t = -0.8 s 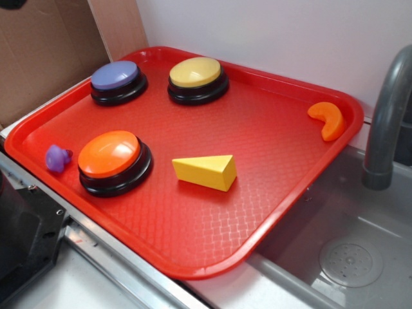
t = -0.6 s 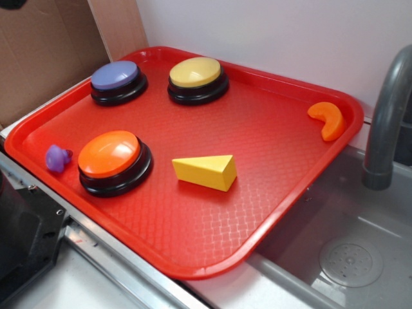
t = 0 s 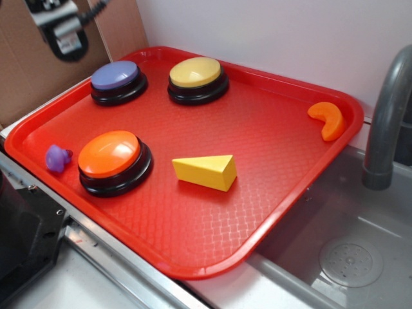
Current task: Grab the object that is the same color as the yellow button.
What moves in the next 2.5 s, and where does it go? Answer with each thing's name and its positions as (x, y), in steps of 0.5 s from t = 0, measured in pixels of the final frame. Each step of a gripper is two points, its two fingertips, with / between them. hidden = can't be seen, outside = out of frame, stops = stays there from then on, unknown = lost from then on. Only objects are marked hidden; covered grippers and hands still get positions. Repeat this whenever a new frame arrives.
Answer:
yellow cheese wedge: (207, 172) (207, 172) (207, 172) (207, 172) (207, 173) (201, 151)
robot's right gripper: (68, 26)/(85, 49) (167, 69)/(168, 106) (216, 121)/(208, 163) (221, 156)/(212, 196) (222, 167)/(218, 195) (217, 157)/(215, 178)

